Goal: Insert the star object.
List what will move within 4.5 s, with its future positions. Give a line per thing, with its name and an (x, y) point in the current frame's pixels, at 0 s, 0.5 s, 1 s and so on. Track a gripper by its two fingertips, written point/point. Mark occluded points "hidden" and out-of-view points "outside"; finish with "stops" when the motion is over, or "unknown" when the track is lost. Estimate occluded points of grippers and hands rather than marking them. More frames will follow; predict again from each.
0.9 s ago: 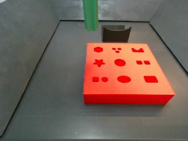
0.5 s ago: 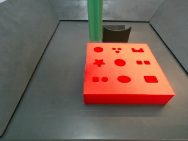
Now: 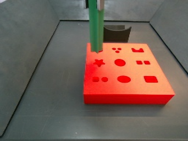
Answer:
green star peg: (96, 23) (105, 28) (104, 33) (102, 35) (102, 36) (102, 35) (100, 38) (99, 48) (100, 53) (100, 56)
gripper: (101, 9)/(86, 7) (110, 14)/(95, 12) (105, 26)/(92, 23) (107, 26)/(93, 24) (106, 26)/(93, 23) (106, 26)/(93, 23) (104, 30)/(91, 26) (102, 41)/(90, 37) (104, 49)/(93, 45) (104, 50)/(93, 45)

